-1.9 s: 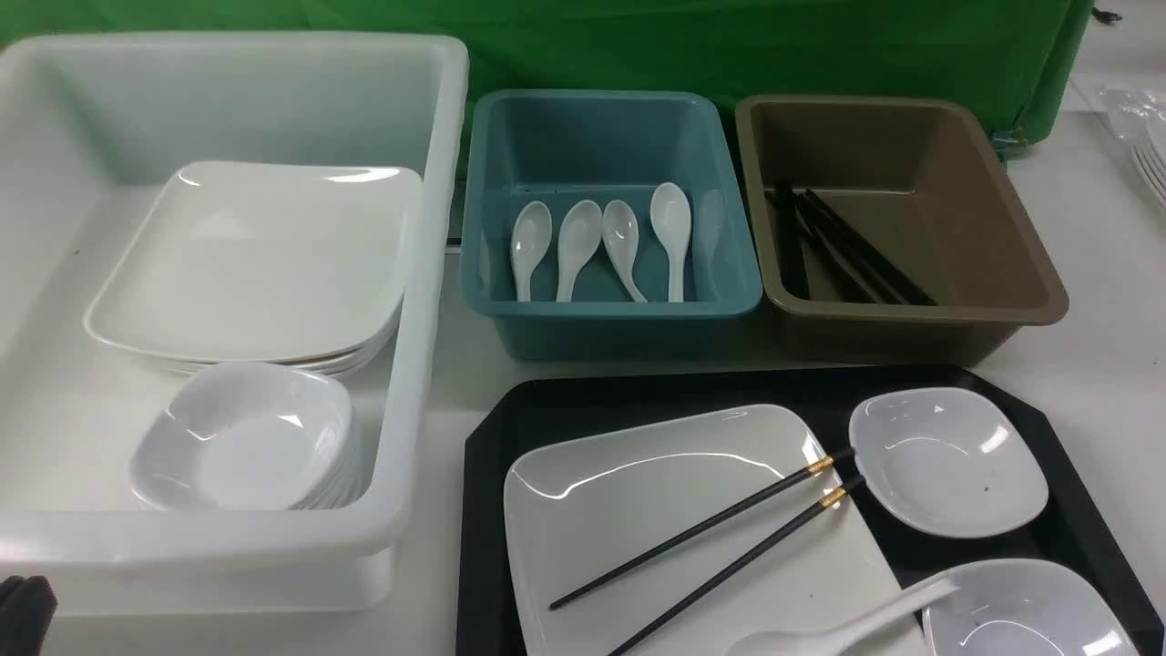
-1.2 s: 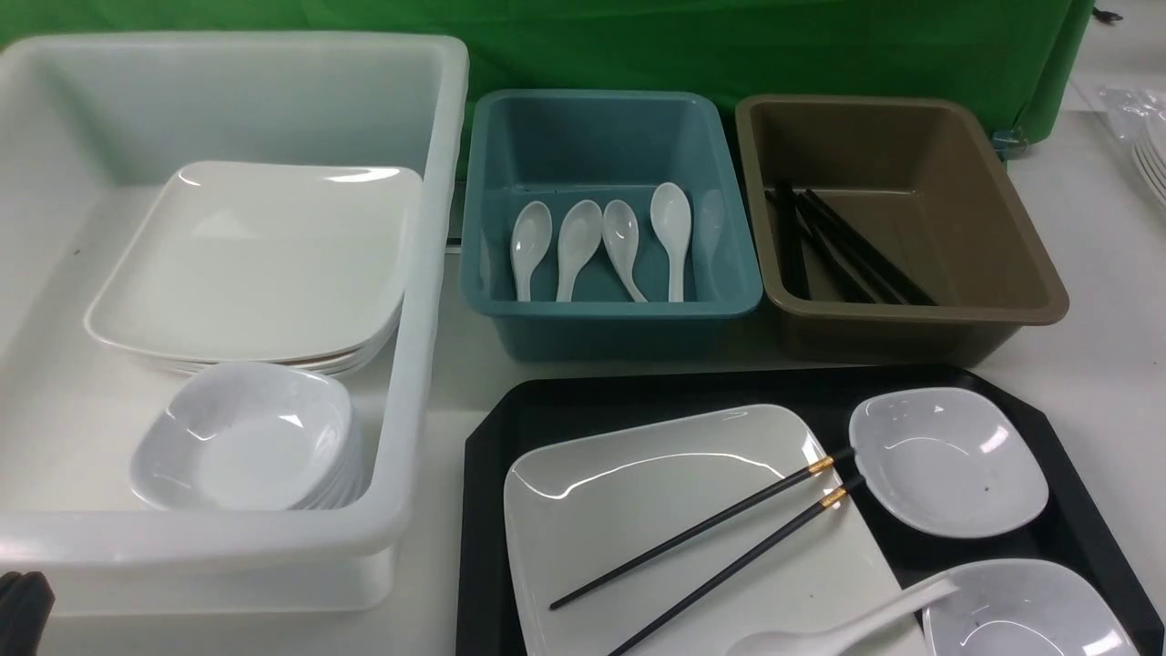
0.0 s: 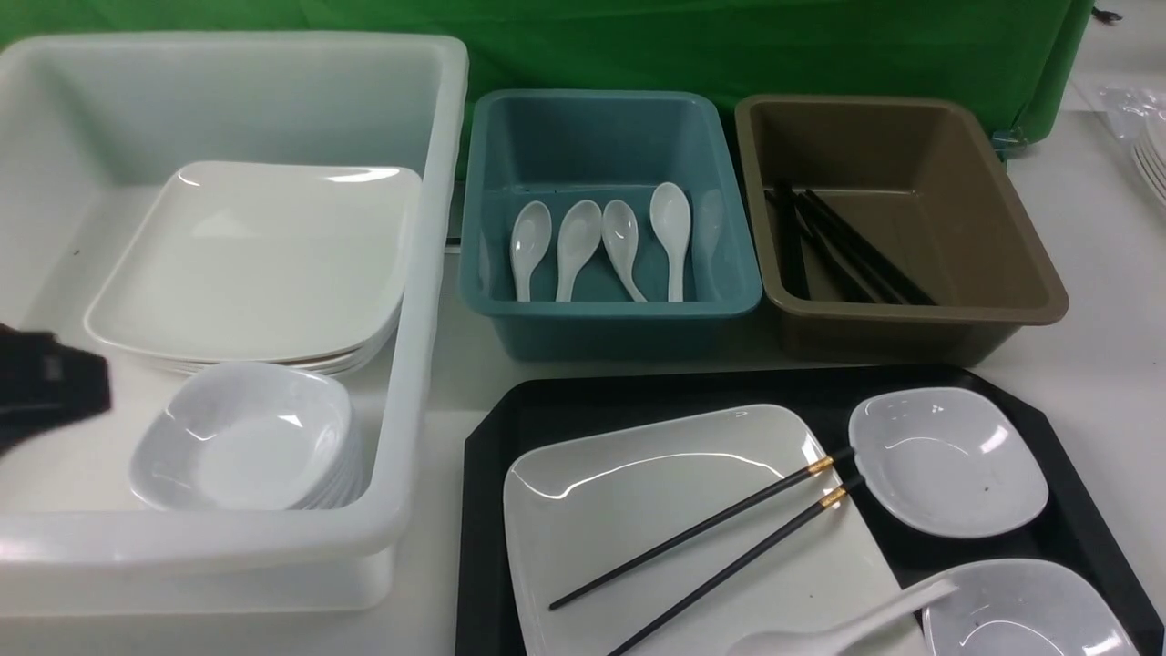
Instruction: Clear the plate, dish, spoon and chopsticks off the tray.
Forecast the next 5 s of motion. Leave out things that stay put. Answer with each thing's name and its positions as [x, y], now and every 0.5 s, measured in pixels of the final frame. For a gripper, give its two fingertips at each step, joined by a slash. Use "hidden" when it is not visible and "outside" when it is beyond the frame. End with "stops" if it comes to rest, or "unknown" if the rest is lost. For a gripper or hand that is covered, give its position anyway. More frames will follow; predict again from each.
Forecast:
black chopstick: [703, 528] [703, 528] [703, 528] [698, 527] [689, 516] [726, 505] [747, 477] [860, 248] [906, 159] [864, 246] [864, 246]
black chopstick: [732, 569] [732, 569] [732, 569] [716, 561] [703, 545] [736, 520] [754, 481] [865, 249] [909, 159] [922, 250] [927, 250]
robot's left gripper: [9, 344]/[13, 343] [139, 489]/[139, 489] [116, 482]/[116, 482] [113, 467]/[113, 467] stops
robot's right gripper: outside [895, 520]/[921, 507] [759, 551]/[838, 553] [717, 497]/[797, 512] [710, 476]/[779, 491] [740, 479]/[750, 481] [725, 408]/[734, 409] [824, 151]/[834, 154] [929, 40]/[937, 44] [874, 136]/[923, 152] [971, 270]/[977, 270]

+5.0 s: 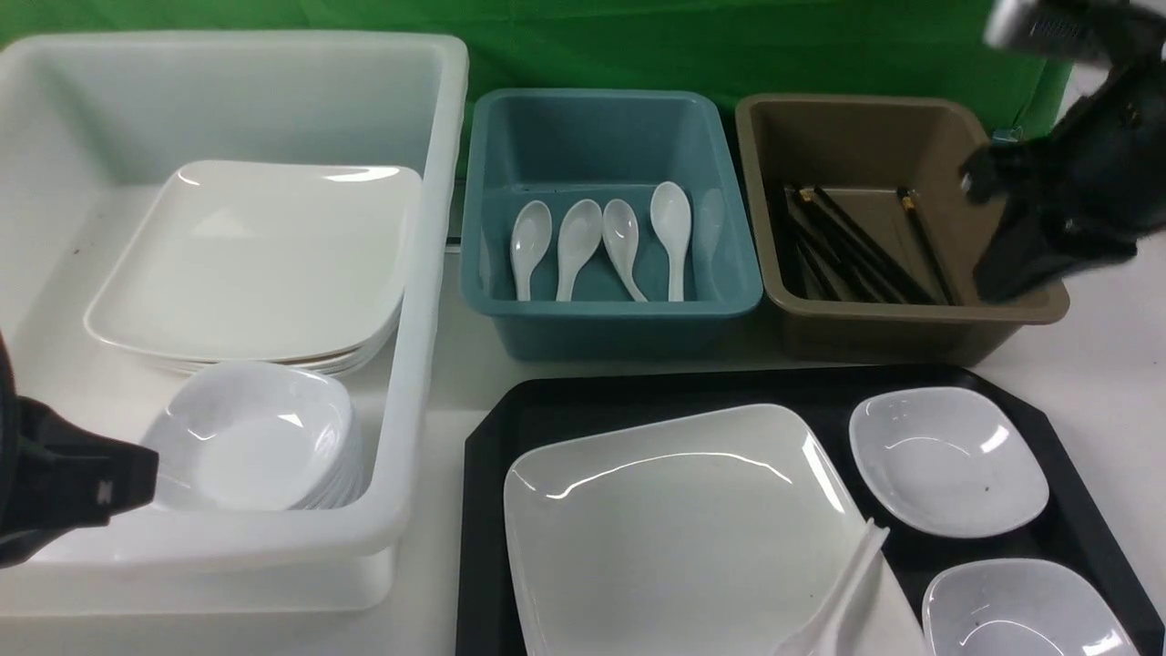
white soup spoon: [829, 614] [829, 614] [792, 499] [754, 384] [669, 304] [634, 278] stops
small white dish: [1031, 634] [1031, 634] [1020, 629] [1008, 624] [1006, 623] [1006, 623] [1006, 623] [1006, 623] [1006, 623] [991, 605] [925, 361]
small white dish: [949, 461] [949, 461] [925, 459] [901, 456] stops
white square plate: [701, 559] [701, 559] [689, 567] [677, 574] stops
black tray: [805, 550] [805, 550] [787, 552] [769, 554] stops
robot's left gripper: [106, 461]/[106, 461] [106, 454]/[106, 454] [106, 450]/[106, 450] [106, 449]/[106, 449] [111, 445]/[111, 445] [317, 535]/[317, 535] [578, 424]/[587, 429] [578, 431]/[612, 451] [524, 333]/[525, 334] [361, 322]/[363, 323] outside
robot's right gripper: [971, 270]/[977, 270] [796, 608]/[868, 592] [774, 605]/[839, 595] [743, 474]/[751, 472] [655, 130]/[672, 130] [833, 85]/[842, 82] outside [1071, 606]/[1079, 603] outside outside [914, 380]/[922, 372]

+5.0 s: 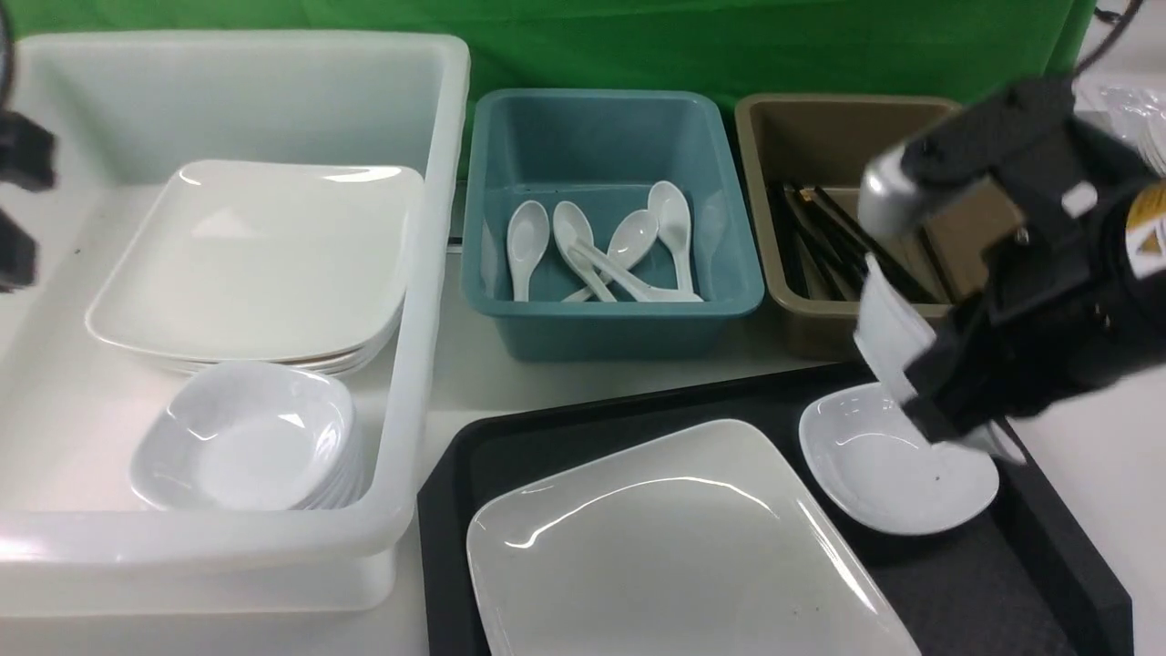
small white dish: [925, 361] [355, 164] [233, 364] [245, 432] stops
small white dish: [896, 456] [896, 456] [896, 456] [896, 456] [896, 456] [897, 455] [900, 453] [912, 452] [876, 335] [500, 306] [237, 355]
black tray: [769, 554] [769, 554] [769, 554] [769, 554] [769, 554] [769, 554] [769, 554] [779, 552] [794, 550] stops
robot's left gripper: outside outside outside outside [30, 358]/[33, 358] [47, 359]/[49, 359] [48, 358]/[50, 358] [48, 358]/[50, 358] [48, 355]/[50, 355] outside outside
robot's right gripper: [914, 380]/[922, 372] [350, 193]/[359, 183] [202, 416]/[210, 403] [184, 405]/[244, 320] [846, 184]/[849, 181] [913, 516]/[963, 469] [871, 551]/[917, 503] [862, 517]/[879, 498] [870, 354]/[878, 348] [335, 190]/[346, 181] [187, 391]/[196, 381]

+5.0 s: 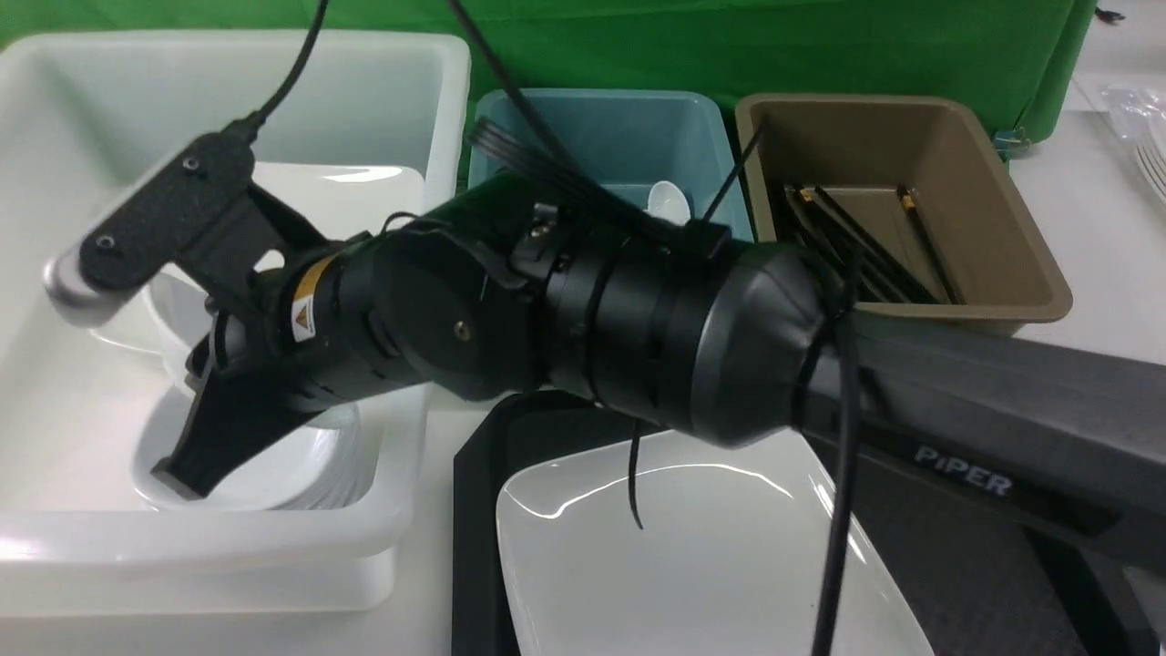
small white dish: [237, 355] [237, 428] stops
white square plate: [701, 569] [701, 569] [701, 569] [701, 569] [696, 566] [809, 558] [850, 563] [853, 567] [853, 563] [878, 572] [825, 533]
robot's left gripper: outside outside [108, 322]/[110, 322] [385, 440]/[387, 440] [476, 472]/[478, 472] [477, 471]/[479, 471] [586, 500]/[588, 501] [626, 441]/[676, 468] [638, 475]/[705, 504] [673, 498]/[697, 507] [698, 407]/[702, 409]
robot's right gripper: [187, 391]/[196, 381] [168, 466]/[223, 394] [772, 226]/[774, 224] [949, 612]/[1002, 598] outside [996, 614]/[1018, 613] [1054, 649]/[1140, 651] [1125, 577]/outside [1135, 562]/outside [1126, 559]/outside [1124, 549]/outside

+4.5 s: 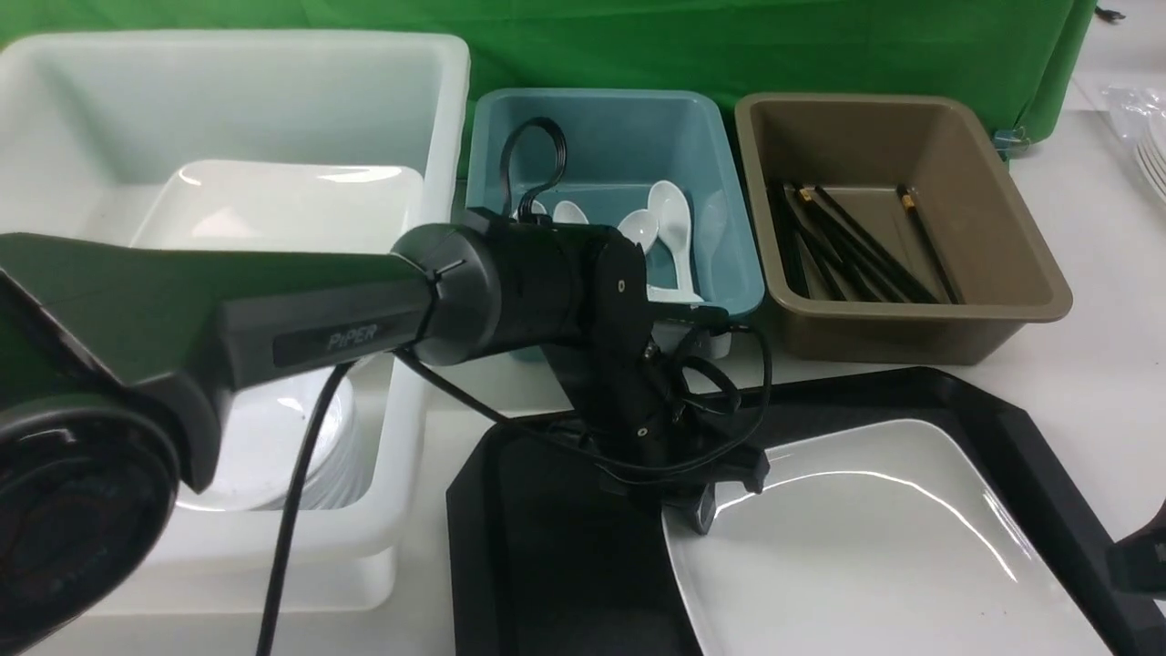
white square plate: [878, 572] [825, 533] [772, 493] [662, 343] [514, 118] [195, 88] [213, 177] [236, 216] [249, 244] [255, 255] [255, 255]
robot's left gripper: [673, 498]/[697, 507] [698, 407]/[702, 409] [665, 344]/[669, 345] [583, 192]/[587, 193] outside outside [6, 162]/[10, 159] [60, 222]/[67, 218] outside/[42, 227] [179, 15]/[181, 16] [135, 293]/[135, 293]
robot's right gripper: [1126, 559]/outside [1124, 549]/outside [1124, 549]/outside [1124, 547]/outside [1124, 546]/outside [1124, 546]/outside [1123, 543]/outside [1123, 542]/outside [1125, 537]/outside outside outside

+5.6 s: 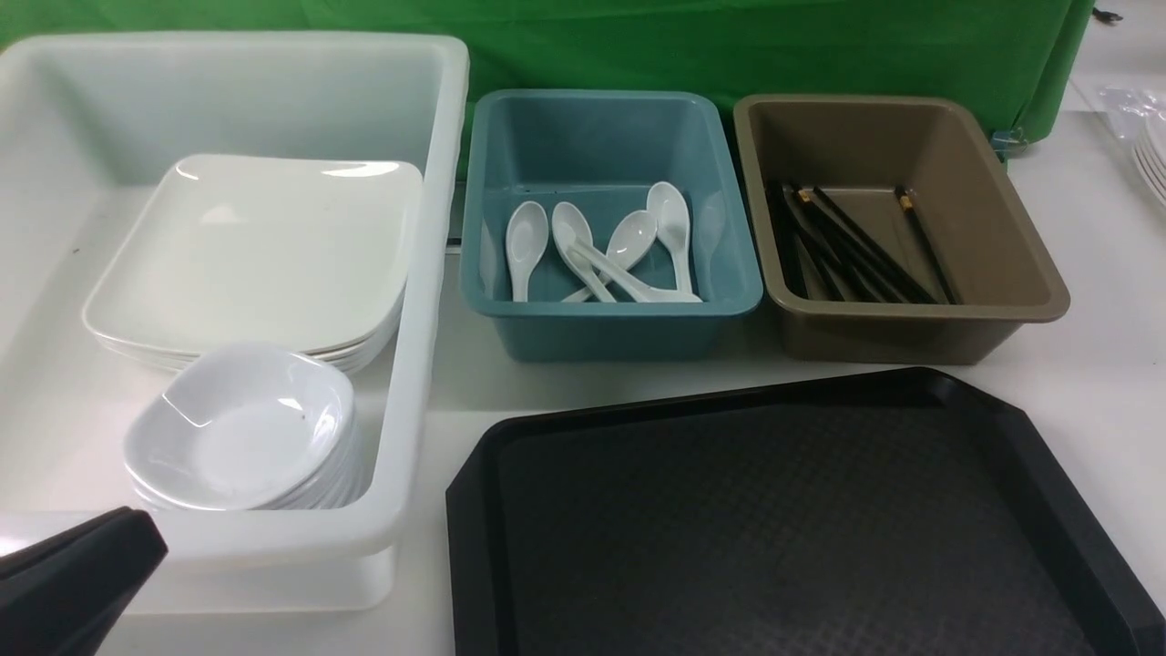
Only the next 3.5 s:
robot's left gripper: [118, 517]/[120, 518] [113, 515]/[115, 516] outside [5, 588]/[7, 588] stops

